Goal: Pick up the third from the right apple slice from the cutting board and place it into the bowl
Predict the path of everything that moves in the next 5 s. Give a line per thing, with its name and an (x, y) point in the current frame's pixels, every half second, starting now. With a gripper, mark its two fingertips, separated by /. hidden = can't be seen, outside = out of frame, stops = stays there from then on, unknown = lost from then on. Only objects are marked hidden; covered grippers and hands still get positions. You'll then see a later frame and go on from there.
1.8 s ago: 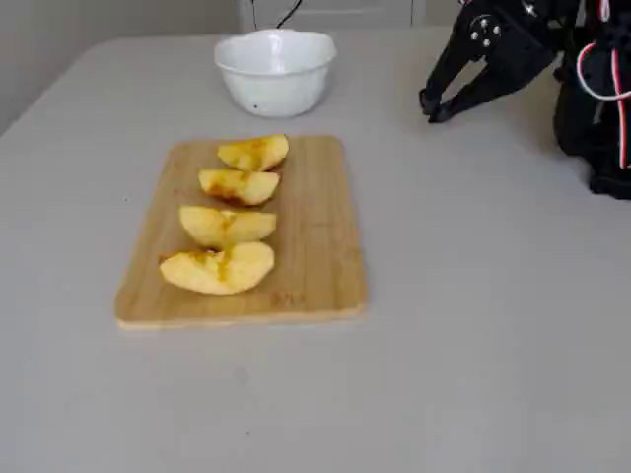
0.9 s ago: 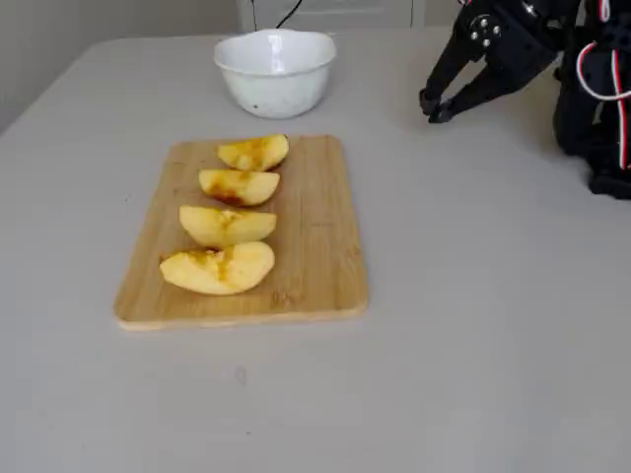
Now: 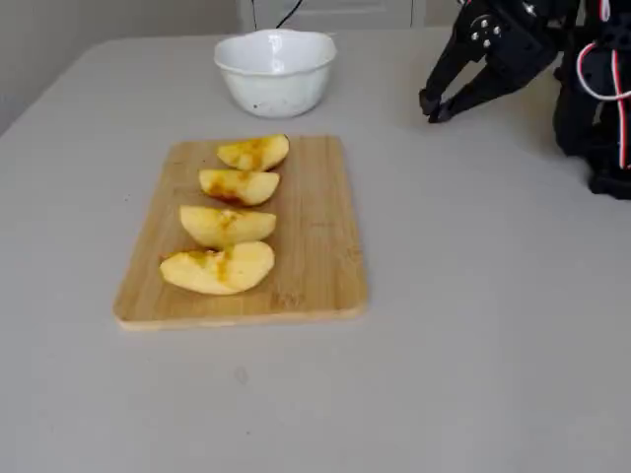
yellow apple slice: (227, 226) (227, 226) (227, 226) (227, 226) (227, 226) (227, 226) (228, 225) (228, 217) (227, 179) (245, 96) (258, 29)
black robot gripper: (425, 112)/(433, 121) (417, 115)/(425, 122) (333, 126)/(363, 123) (249, 137)/(301, 123) (206, 207)/(263, 182) (202, 232)/(259, 201) (201, 246)/(250, 212) (205, 233)/(236, 206) (202, 190)/(240, 171) (221, 94)/(259, 90) (236, 14)/(274, 22)

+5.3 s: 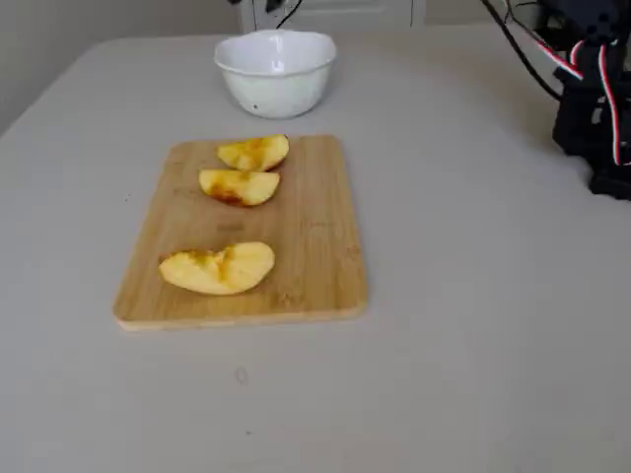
black robot gripper: (234, 3)/(269, 12) outside outside outside outside (430, 131)/(437, 139) stops

